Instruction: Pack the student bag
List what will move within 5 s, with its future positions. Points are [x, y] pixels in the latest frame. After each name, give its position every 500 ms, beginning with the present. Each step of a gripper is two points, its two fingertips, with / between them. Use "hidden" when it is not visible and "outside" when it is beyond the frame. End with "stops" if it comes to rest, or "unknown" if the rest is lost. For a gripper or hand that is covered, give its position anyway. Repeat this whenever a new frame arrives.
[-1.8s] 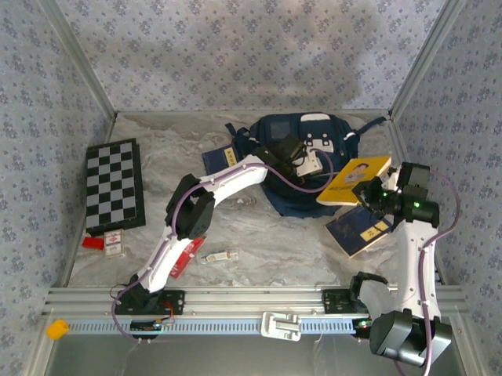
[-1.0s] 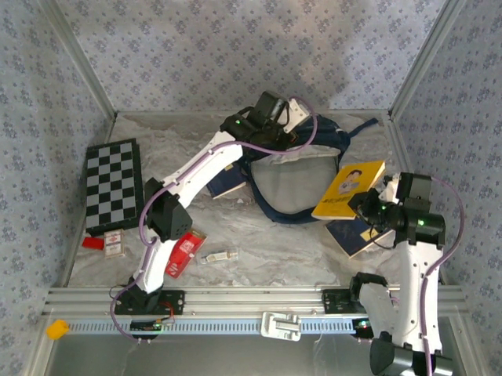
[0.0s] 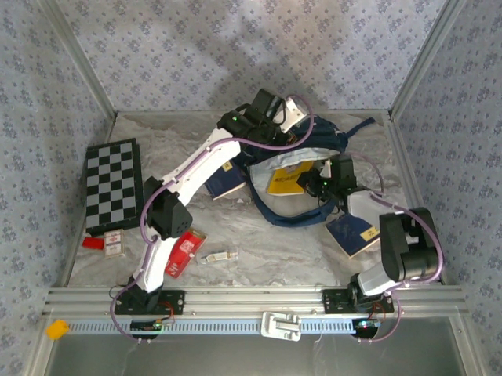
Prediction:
navy backpack: [295, 169] [294, 170] [293, 171] [292, 170] [276, 165] [265, 162] stops
dark blue book with yellow label: [359, 230] [359, 230] [359, 230] [359, 230] [359, 230] [359, 230] [359, 230] [358, 229] [355, 227] [336, 224] [332, 223]
dark blue book with yellow label: [221, 174] [221, 174] [221, 174] [220, 174] [205, 173] [194, 172] stops
robot's left gripper: [292, 139]/[292, 139] [290, 141]/[291, 141] [291, 144]/[291, 144] [289, 143]/[289, 143] [276, 150]/[276, 151] [261, 161]/[268, 167] [300, 186]/[311, 190] [317, 214]/[328, 215] [324, 219]/[334, 220] [303, 232]/[313, 232] [306, 215]/[316, 215]
robot's right gripper: [297, 180]/[299, 182] [302, 182]/[315, 190] [295, 200]/[299, 202] [303, 182]/[305, 183] [302, 187]/[307, 189] [335, 204]/[347, 215] [365, 220]/[377, 241] [364, 222]/[375, 243] [360, 219]/[371, 239] [339, 209]/[353, 226] [344, 220]/[356, 235]

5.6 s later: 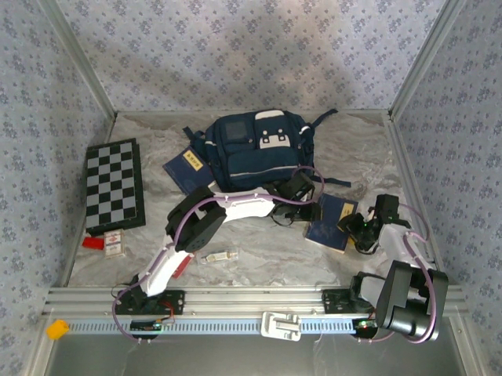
dark blue book with yellow label: [332, 223] [330, 222] [329, 220] [326, 215] [316, 198] [306, 181] [297, 166] [294, 162] [301, 161] stops
robot's left gripper: [307, 217]/[318, 217] [308, 217]/[317, 217] [308, 217]/[317, 217] [308, 217]/[317, 217] [299, 201]/[311, 199] [269, 179]/[282, 170] [278, 169]/[285, 162] [282, 164]/[283, 163] [286, 164]/[287, 163] [290, 162]/[291, 162] [285, 163]/[286, 162]
robot's right gripper: [339, 227]/[348, 237] [336, 222]/[343, 231] [336, 219]/[341, 225] [338, 222]/[339, 224] [342, 209]/[342, 209] [323, 184]/[323, 184] [308, 170]/[308, 170] [306, 172]/[306, 172] [305, 172]/[316, 187] [301, 165]/[307, 178] [304, 173]/[305, 174]

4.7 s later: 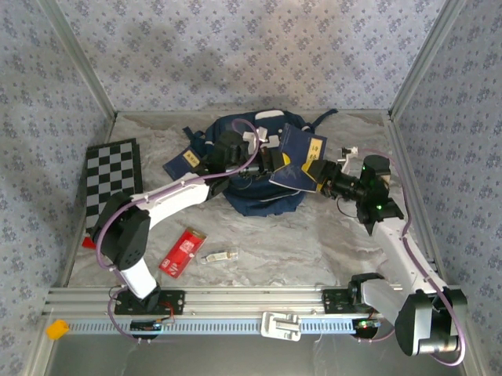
dark blue book with yellow label: [299, 158] [298, 162] [314, 173] [330, 184] [323, 190] [316, 196] [301, 191] [277, 173] [268, 165] stops
robot's left gripper: [288, 162]/[289, 161] [282, 168]/[286, 166] [266, 185]/[277, 192] [267, 191]/[277, 202] [271, 194]/[273, 197] [273, 178]/[274, 179] [275, 149]/[275, 149] [276, 145]/[276, 145] stops
robot's right gripper: [303, 167]/[306, 175] [306, 175]/[306, 176] [329, 187]/[330, 189] [334, 194]/[335, 195] [335, 195]/[336, 196] [333, 203]/[334, 204] [303, 204]/[304, 205] [280, 173]/[281, 174] [281, 171]/[291, 177] [276, 187]/[277, 187] [278, 180]/[279, 181]

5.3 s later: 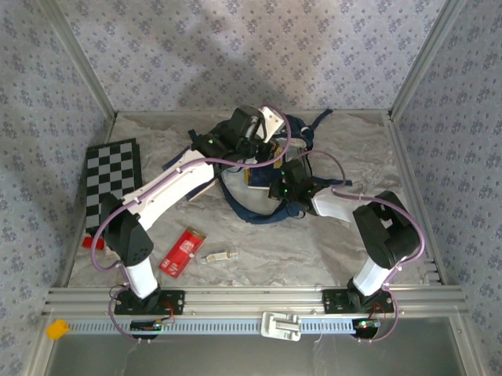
dark blue book with yellow label: [192, 172] [192, 172] [192, 172] [192, 172] [192, 172] [192, 172] [191, 173] [189, 174] [187, 177] [186, 181] [189, 185]
robot's left gripper: [274, 141]/[274, 142] [274, 142]/[274, 142] [273, 151]/[274, 152] [252, 161]/[262, 165] [184, 164]/[197, 160] [169, 189]/[182, 181] [166, 191]/[180, 182] [163, 198]/[176, 188] [151, 202]/[163, 190] [160, 188]/[169, 179] [169, 193]/[177, 185]
robot's right gripper: [273, 188]/[273, 188] [275, 175]/[276, 175] [288, 185]/[291, 185] [287, 186]/[293, 187] [225, 191]/[234, 190] [198, 195]/[211, 192] [203, 186]/[219, 182] [199, 182]/[217, 178] [187, 197]/[205, 192] [197, 188]/[214, 186] [193, 192]/[207, 190]

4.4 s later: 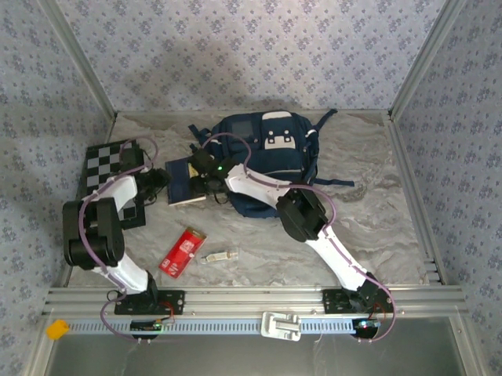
dark blue book with yellow label: [185, 180] [188, 185] [192, 190] [195, 198] [195, 198] [195, 197] [195, 195] [196, 192] [197, 188] [202, 176] [208, 165]
robot's left gripper: [158, 191]/[167, 181] [168, 193]/[176, 185] [176, 205]/[185, 197] [176, 210]/[185, 202] [176, 210]/[186, 202] [176, 210]/[186, 202] [177, 210]/[186, 202] [177, 209]/[187, 202] [168, 201]/[179, 190] [172, 179]/[180, 163] [198, 170]/[203, 161]
robot's right gripper: [196, 190]/[214, 187] [194, 191]/[209, 189] [201, 208]/[215, 204] [204, 206]/[218, 204] [198, 203]/[213, 201] [194, 195]/[206, 194] [200, 196]/[206, 196] [202, 195]/[202, 195] [196, 185]/[196, 185] [207, 168]/[208, 168] [220, 164]/[220, 164]

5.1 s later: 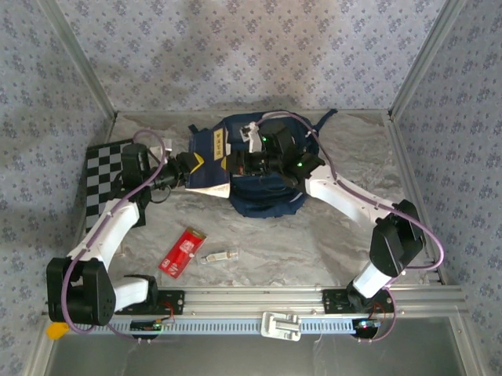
dark blue book with yellow label: [209, 162] [216, 154] [232, 149] [233, 149] [251, 157] [295, 176] [322, 188] [326, 191] [309, 185] [288, 178] [267, 170]
robot's left gripper: [200, 168]/[203, 161] [208, 158]/[209, 157] [224, 152]/[225, 151] [224, 152]/[225, 151] [223, 158]/[228, 154] [240, 175]/[254, 181] [265, 177]/[277, 191] [268, 176]/[272, 184] [271, 171]/[271, 171] [266, 140]/[266, 141] [263, 140]/[263, 140]
robot's right gripper: [223, 164]/[223, 164] [232, 167]/[244, 170] [233, 160]/[245, 168] [242, 160]/[245, 163] [255, 165]/[256, 166] [300, 187]/[302, 188] [326, 202]/[328, 204] [327, 204]/[329, 205] [328, 207]/[330, 208] [305, 200]/[306, 200] [272, 176]/[274, 177]

